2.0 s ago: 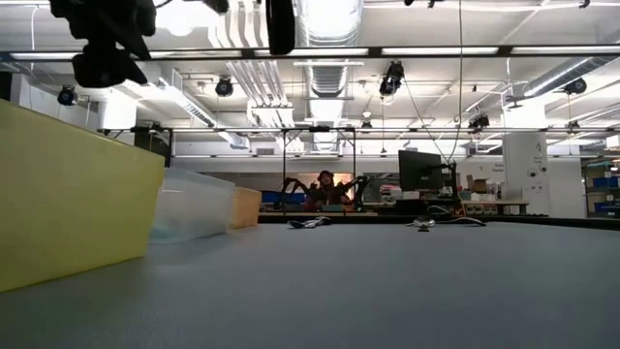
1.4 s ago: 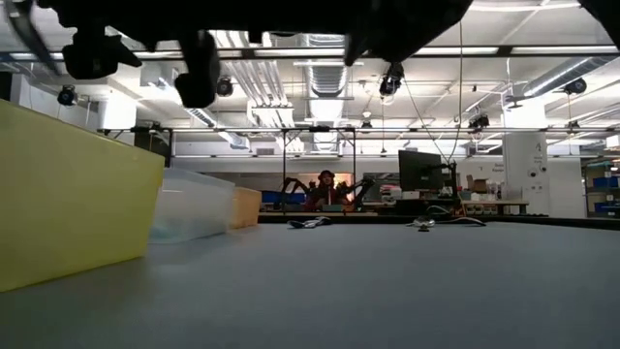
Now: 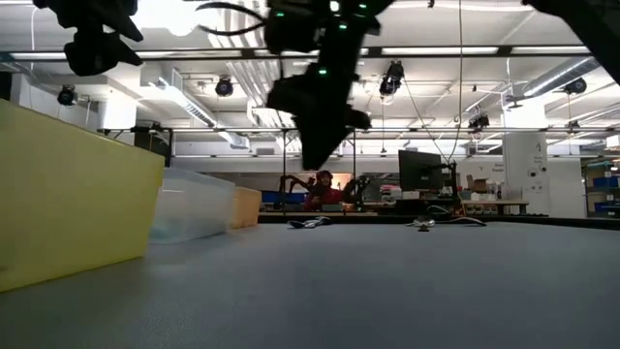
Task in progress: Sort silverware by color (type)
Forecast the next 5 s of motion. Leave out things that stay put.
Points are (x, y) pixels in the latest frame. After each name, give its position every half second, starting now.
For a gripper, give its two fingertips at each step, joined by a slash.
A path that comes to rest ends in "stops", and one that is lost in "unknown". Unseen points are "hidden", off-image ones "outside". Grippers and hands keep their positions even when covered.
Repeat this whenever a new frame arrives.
metal spoon: (422, 225) (422, 225) (422, 225) (423, 225) (422, 223) (400, 196) (346, 113) (339, 103) (333, 94) (335, 96) (332, 100)
robot's left gripper: (138, 63)/(139, 43) (153, 84)/(163, 75) (164, 87)/(176, 82) (159, 84)/(170, 80) (156, 82)/(167, 77) (168, 82)/(174, 72) (221, 81)/(226, 68) (267, 89)/(272, 77) (295, 83)/(300, 71) (316, 83)/(322, 71) (327, 78)/(328, 77)
robot's right gripper: (307, 169)/(313, 169) (393, 193)/(401, 194) (430, 223)/(439, 224) (421, 227)/(430, 228) (431, 238)/(432, 238) (406, 205)/(406, 205) (337, 114)/(337, 114) (325, 95)/(325, 95) (323, 92)/(323, 92) stops

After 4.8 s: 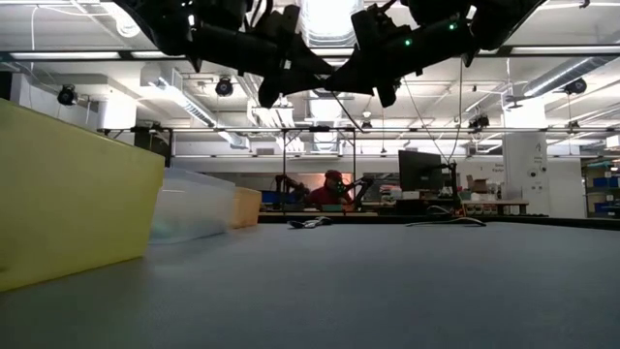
metal spoon: (335, 97) (328, 105) (284, 90) (225, 60) hidden hidden hidden hidden hidden hidden hidden
robot's left gripper: (328, 80)/(333, 69) (327, 80)/(327, 80) (307, 105)/(307, 105) (182, 70)/(182, 70) (33, 51)/(30, 47) (19, 25)/(15, 19) outside outside (100, 95)/(101, 76) (198, 126)/(204, 117) (242, 129)/(250, 123)
robot's right gripper: (322, 88)/(322, 89) (324, 91)/(325, 92) (361, 95)/(365, 102) (407, 141)/(412, 145) (408, 152)/(413, 157) (420, 158)/(425, 162) (440, 169)/(445, 171) (440, 169)/(445, 171) (441, 177)/(447, 179) (465, 227)/(468, 226) (437, 208)/(437, 208)

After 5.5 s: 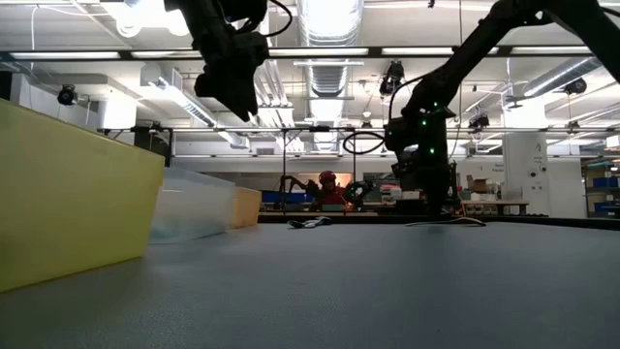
thin metal fork: (446, 222) (446, 222) (447, 222) (407, 191) (356, 151) (311, 117) (289, 98) (277, 80) (278, 80) (270, 78) (225, 67)
robot's left gripper: (247, 119)/(254, 113) (244, 119)/(250, 114) (250, 118)/(257, 113) (258, 114)/(266, 108) (287, 128)/(291, 124) (287, 135)/(290, 129) (277, 111)/(282, 103) (279, 91)/(284, 83) (283, 90)/(287, 85) (288, 89)/(288, 89) (283, 89)/(283, 89)
robot's right gripper: (436, 217)/(436, 216) (444, 222)/(440, 221) (433, 227)/(432, 227) (405, 212)/(405, 212) (345, 151)/(345, 151) (300, 106)/(300, 106) (277, 80)/(277, 80) (271, 68)/(271, 68) (270, 67)/(270, 67) (276, 71)/(276, 72) (322, 84)/(325, 90)

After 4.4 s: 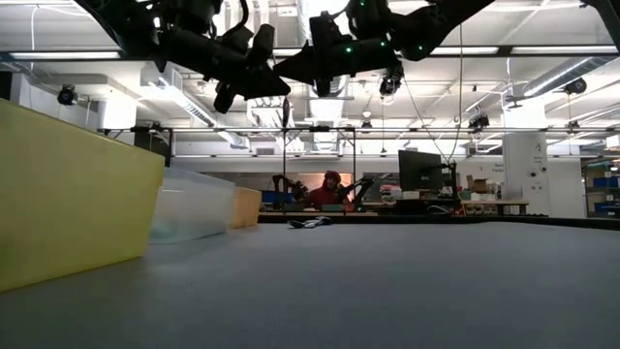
thin metal fork: (279, 80) (234, 69) (176, 56) (63, 36) hidden hidden hidden hidden hidden hidden hidden
slender metal spoon: (308, 224) (308, 224) (308, 224) (308, 224) (308, 224) (308, 224) (317, 223) (334, 223) (353, 224) stops
gray-handled utensil: (311, 222) (311, 222) (311, 222) (311, 222) (311, 222) (311, 222) (317, 223) (326, 223) (336, 223) stops
robot's left gripper: (288, 88)/(288, 88) (291, 86)/(291, 86) (163, 71)/(163, 71) outside outside outside (51, 117)/(48, 103) (60, 119)/(60, 106) (59, 119)/(60, 106) (56, 123)/(57, 110) (54, 124)/(55, 112)
robot's right gripper: (273, 70)/(273, 70) (310, 76)/(312, 83) (360, 127)/(361, 133) (355, 153)/(358, 157) (327, 171)/(334, 177) (310, 211)/(321, 216) (319, 224)/(330, 226) (346, 223)/(356, 222) (346, 222)/(355, 222) (339, 197)/(349, 199) (353, 213)/(362, 213)

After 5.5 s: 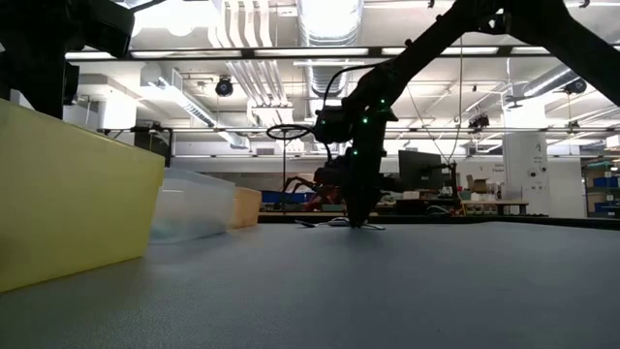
slender metal spoon: (355, 224) (327, 175) (293, 125) (262, 85) (264, 82) (264, 79) (259, 73) (228, 84) (139, 44) hidden hidden
robot's left gripper: (54, 124)/(55, 112) (61, 124)/(63, 113) (157, 117)/(165, 115) (247, 90)/(255, 84) (254, 83)/(262, 78) (264, 85)/(270, 80) (264, 88)/(264, 88) (244, 93)/(244, 93) (129, 61)/(129, 61) outside outside
robot's right gripper: (356, 233)/(358, 233) (336, 199)/(336, 199) (288, 121)/(288, 121) (262, 85)/(262, 85) (260, 78)/(260, 78) (256, 70)/(256, 70) (255, 68)/(255, 68) (284, 101)/(288, 108) (319, 156)/(320, 158) (323, 204)/(322, 202) (336, 216)/(335, 213)

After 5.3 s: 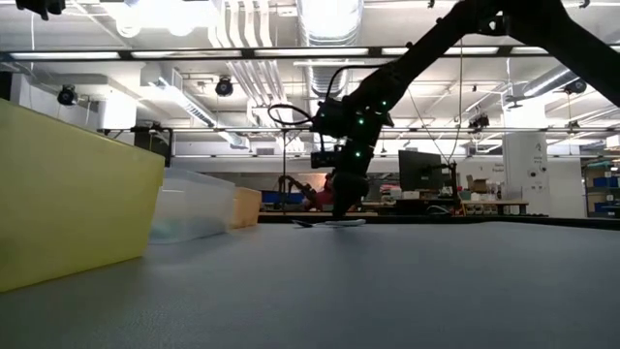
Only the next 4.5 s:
gray-handled utensil: (329, 223) (330, 223) (332, 224) (322, 201) (304, 157) (285, 113) (268, 95) stops
robot's left gripper: outside outside outside outside (129, 78)/(124, 68) (197, 73)/(203, 68) (226, 67)/(235, 63) (240, 72)/(248, 66) (244, 68)/(247, 66) (245, 74)/(245, 74)
robot's right gripper: (336, 223)/(336, 220) (334, 217)/(335, 216) (328, 220)/(329, 221) (334, 235)/(334, 235) (319, 196)/(319, 196) (280, 120)/(280, 120) (261, 91)/(261, 91) (262, 91)/(262, 91) (263, 88)/(263, 88) (269, 87)/(270, 89)

